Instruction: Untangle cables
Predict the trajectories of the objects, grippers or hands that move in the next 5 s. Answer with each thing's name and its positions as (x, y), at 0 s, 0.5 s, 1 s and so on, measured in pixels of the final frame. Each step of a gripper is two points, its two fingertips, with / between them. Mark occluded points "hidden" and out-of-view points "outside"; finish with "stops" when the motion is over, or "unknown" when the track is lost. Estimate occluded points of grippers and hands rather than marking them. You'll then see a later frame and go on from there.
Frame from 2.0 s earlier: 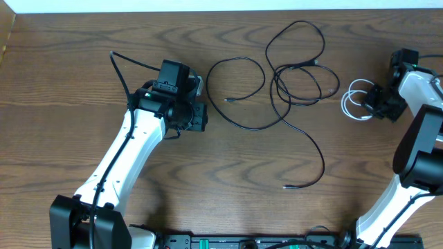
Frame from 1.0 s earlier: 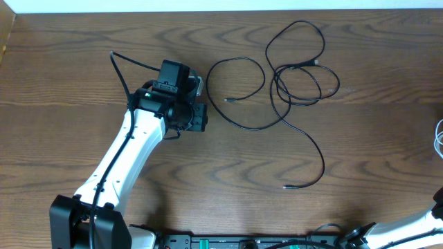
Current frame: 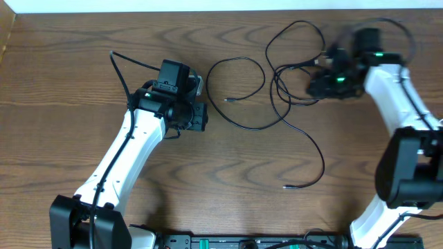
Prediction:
short black cable: (302, 111) (302, 111) (302, 111) (302, 111) (296, 102) (284, 36) (317, 45) (350, 54) (373, 54) (368, 45) (344, 41)
long black cable: (276, 79) (276, 79) (276, 79) (276, 79) (275, 77) (269, 62) (279, 66) (290, 70) (298, 72) stops
robot's right gripper: (307, 90)/(324, 91) (262, 94)/(276, 88) (263, 98)/(275, 95) (267, 102)/(273, 100) (260, 73)/(260, 73) outside outside outside outside outside outside

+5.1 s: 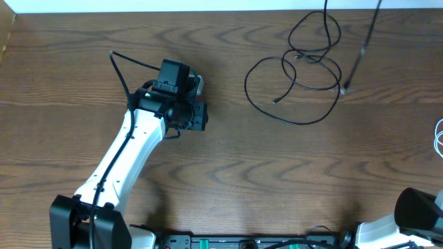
short black cable: (339, 40) (391, 33) (431, 97) (431, 137) (427, 152) (428, 153) (433, 151) (439, 153) (439, 160) stops
robot's right gripper: outside outside outside outside outside outside outside (425, 48)/outside (324, 48)/(352, 44) (306, 52)/(334, 43) (299, 60)/(322, 43)

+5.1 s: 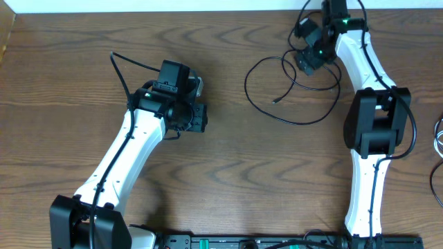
long black cable: (298, 71) (297, 74) (294, 79) (286, 93) (285, 95) (284, 98) (282, 100) (280, 101) (279, 105) (279, 110) (278, 113)
robot's right gripper: (299, 66)/(321, 48) (294, 68)/(313, 48) (292, 69)/(302, 63) (294, 86)/(297, 86) (269, 73)/(293, 69) (270, 77)/(298, 65) (266, 85)/(292, 71) (269, 85)/(283, 77) (276, 87)/(276, 87) (283, 90)/(283, 90) (280, 84)/(281, 84)

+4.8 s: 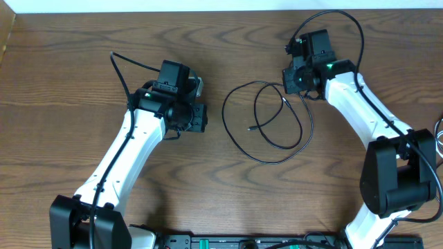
long black cable: (280, 113) (276, 112) (276, 112) (276, 112) (276, 116) (277, 120) (276, 123) (275, 124) (273, 126) (274, 128) (279, 127)
robot's left gripper: (191, 119)/(207, 121) (191, 119)/(207, 121) (191, 119)/(207, 121) (191, 119)/(207, 121) (191, 119)/(207, 121) (191, 119)/(207, 121) (191, 119)/(207, 121) (188, 119)/(203, 120) (164, 118)/(179, 116) stops
robot's right gripper: (289, 79)/(289, 79) (263, 91)/(271, 85) (266, 96)/(278, 80) (264, 95)/(276, 80) (268, 98)/(283, 91) (277, 109)/(289, 104) (276, 105)/(289, 100) (278, 104)/(281, 103) (282, 104)/(282, 104) (282, 105)/(282, 105) (294, 108)/(294, 108)

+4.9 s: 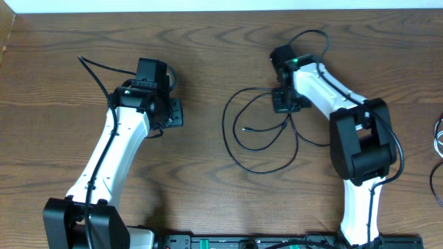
long black cable: (276, 129) (301, 113) (353, 113) (383, 118) (396, 119) (398, 119) (398, 119) (398, 119) (398, 119) (399, 120) (415, 109)
robot's right gripper: (290, 110)/(290, 110) (339, 85)/(339, 85) (425, 98)/(425, 98) outside outside (398, 75)/(411, 83) (340, 85)/(355, 88) (340, 118)/(351, 121) (345, 125)/(357, 128) (350, 127)/(350, 127) (435, 67)/(435, 67)

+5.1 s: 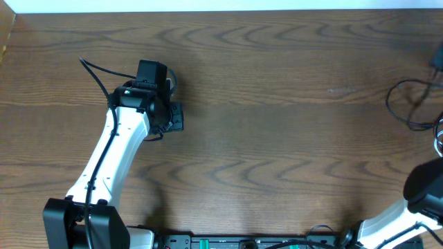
robot's left gripper: (166, 124)/(181, 122) (167, 124)/(182, 122) (167, 124)/(182, 122) (167, 124)/(182, 122) (167, 124)/(182, 122) (167, 122)/(183, 120) (164, 112)/(183, 110) (141, 122)/(172, 119) (133, 140)/(170, 137) (126, 139)/(164, 133) (122, 152)/(161, 144)
robot's right gripper: outside outside outside outside outside (419, 53)/outside (358, 65)/(391, 71) (337, 74)/(375, 75) (343, 73)/(385, 73) (346, 114)/(389, 116) (347, 138)/(391, 140)

